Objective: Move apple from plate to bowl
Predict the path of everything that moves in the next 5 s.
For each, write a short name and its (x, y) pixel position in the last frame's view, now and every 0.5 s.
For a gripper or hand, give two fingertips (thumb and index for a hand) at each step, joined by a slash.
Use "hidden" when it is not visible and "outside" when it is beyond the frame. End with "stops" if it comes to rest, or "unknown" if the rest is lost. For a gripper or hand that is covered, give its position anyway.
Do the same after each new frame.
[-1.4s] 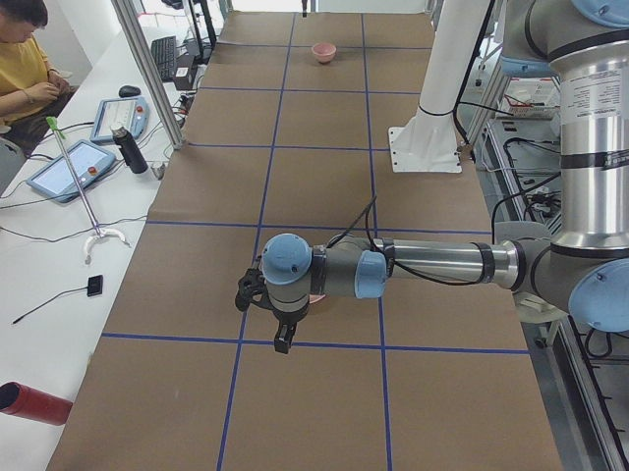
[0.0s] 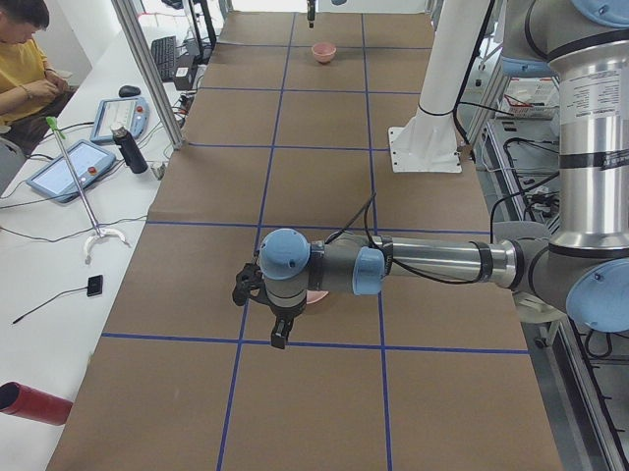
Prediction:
small pink bowl: (323, 53) (323, 53) (323, 53) (319, 53) (304, 53) (295, 63) (295, 88) (296, 113) (299, 126) (304, 133) (309, 140)
robot's right gripper: (311, 30)/(309, 23) (324, 43)/(322, 36) (326, 50)/(324, 45) (322, 51)/(322, 50) (306, 49)/(306, 49) (286, 60)/(286, 60) (283, 86)/(284, 86) (295, 109)/(296, 109) (308, 128)/(308, 127) (311, 133)/(312, 132) (310, 135)/(311, 131)

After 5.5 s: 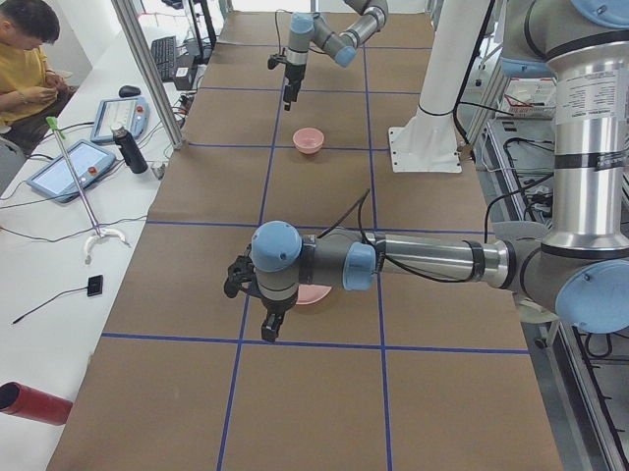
red-yellow apple: hidden hidden (291, 274) (291, 274) (291, 274) (291, 274) (291, 274) (291, 274) (286, 241) (280, 208) (280, 173)
hand on the left: (50, 88)/(57, 92) (51, 86)/(58, 90) (52, 87)/(59, 91) (54, 91)/(62, 96) (55, 93)/(63, 98) (54, 93)/(62, 99) (53, 93)/(60, 98) (51, 92)/(58, 97) (55, 96)/(62, 100) (60, 100)/(66, 104) (63, 102)/(69, 105)
hand on the right: (52, 83)/(58, 91) (53, 82)/(59, 89) (56, 83)/(61, 91) (60, 87)/(65, 96) (58, 90)/(64, 98) (58, 90)/(63, 98) (57, 88)/(62, 97) (57, 87)/(61, 96) (62, 87)/(67, 95) (68, 87)/(72, 95) (72, 86)/(76, 94)
robot's left gripper: (275, 335)/(288, 301) (256, 319)/(274, 287) (255, 305)/(271, 274) (267, 285)/(277, 257) (279, 278)/(289, 254) (285, 281)/(296, 258) (288, 289)/(298, 266) (287, 291)/(297, 269) (285, 279)/(295, 261) (275, 236)/(282, 218) (281, 181)/(284, 165)
robot's right gripper: (287, 111)/(293, 103) (267, 64)/(270, 56) (281, 30)/(279, 21) (301, 19)/(297, 10) (308, 19)/(304, 10) stops

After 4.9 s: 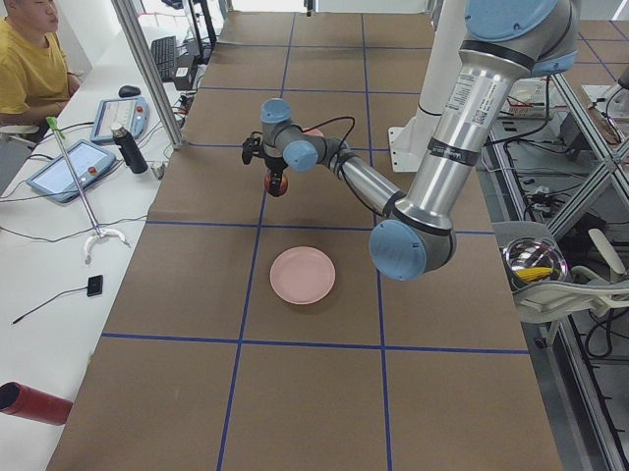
red-yellow apple: (276, 184) (291, 145) (299, 133) (304, 134) (308, 136) stops
hand on the left: (63, 103)/(69, 106) (64, 99)/(70, 102) (65, 96)/(72, 98) (66, 93)/(73, 95) (67, 89)/(74, 92) stops
robot's left gripper: (277, 195)/(281, 179) (294, 151)/(294, 137) (307, 139)/(306, 126) (313, 143)/(311, 131) (312, 145)/(311, 133) (311, 146)/(310, 132) (312, 143)/(311, 127) (305, 158)/(311, 142) (275, 209)/(287, 189) (274, 282)/(287, 255) (276, 350)/(289, 315)

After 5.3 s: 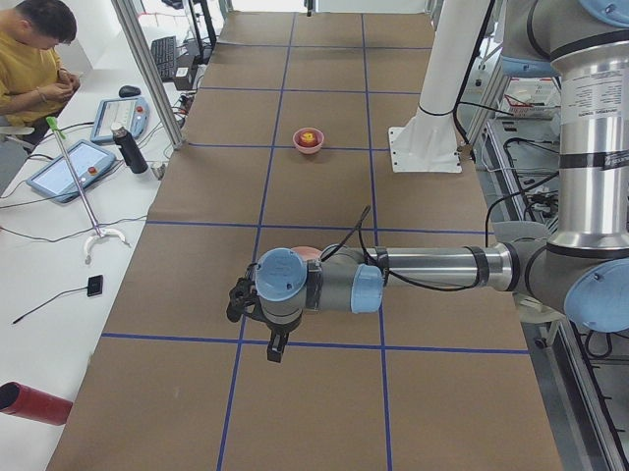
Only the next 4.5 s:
hand on the left: (66, 84)/(73, 88) (66, 85)/(73, 88) (67, 85)/(74, 88) (67, 85)/(73, 88) (66, 84)/(73, 88) (66, 84)/(73, 88) (67, 87)/(74, 90) (61, 94)/(68, 99) (53, 104)/(60, 110) (45, 112)/(53, 121)
hand on the right: (67, 79)/(72, 86) (67, 79)/(72, 87) (68, 80)/(73, 87) (68, 80)/(72, 87) (68, 79)/(72, 86) (68, 79)/(72, 86) (70, 81)/(74, 88) (66, 94)/(71, 101) (59, 111)/(66, 117) (53, 126)/(61, 132)
robot's right gripper: (309, 19)/(306, 10) (309, 19)/(306, 10) (308, 16)/(305, 8) (307, 5)/outside stops

